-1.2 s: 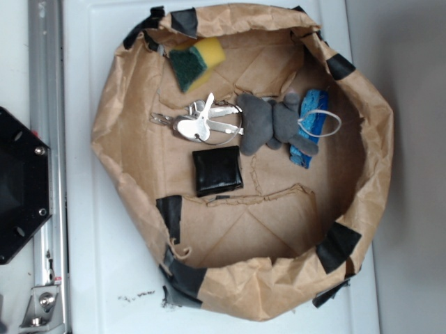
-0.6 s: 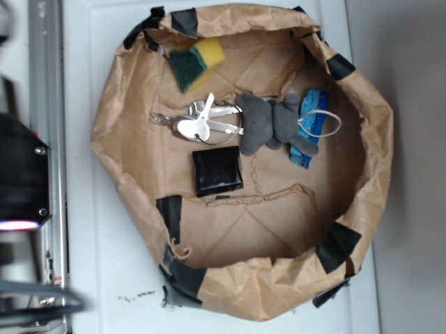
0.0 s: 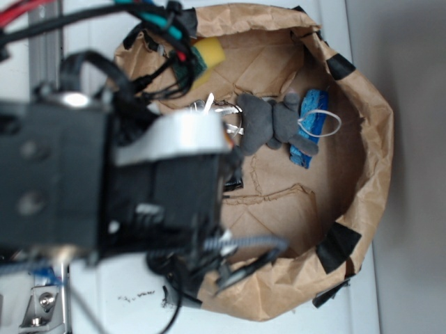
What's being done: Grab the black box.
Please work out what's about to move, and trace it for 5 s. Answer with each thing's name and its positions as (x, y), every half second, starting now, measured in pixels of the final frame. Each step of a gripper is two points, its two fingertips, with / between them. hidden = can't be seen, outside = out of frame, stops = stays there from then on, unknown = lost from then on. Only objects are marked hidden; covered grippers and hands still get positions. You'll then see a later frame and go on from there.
black box: (217, 170) (217, 170) (217, 170) hidden hidden (217, 170) (217, 170) (222, 171) (225, 174) (214, 177) (202, 173)
robot's right gripper: (156, 153)/(197, 231) (173, 129)/(237, 183) (219, 117)/(282, 143) (216, 145)/(275, 164) (204, 143)/(264, 164) (194, 136)/(254, 157) (173, 135)/(230, 159) (194, 134)/(250, 156) (207, 148)/(262, 170) (193, 151)/(249, 176) (185, 148)/(243, 173)

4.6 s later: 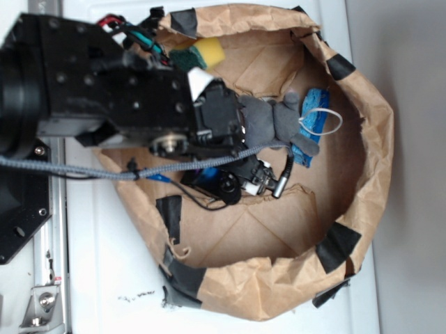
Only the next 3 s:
black box: (210, 177) (200, 172) (197, 169) (191, 166) (166, 171) (145, 178) (171, 179)
robot's right gripper: (190, 150)/(247, 175) (182, 148)/(239, 174) (177, 143)/(231, 170) (173, 135)/(223, 163) (161, 145)/(207, 176) (128, 157)/(171, 187) (153, 153)/(202, 181)

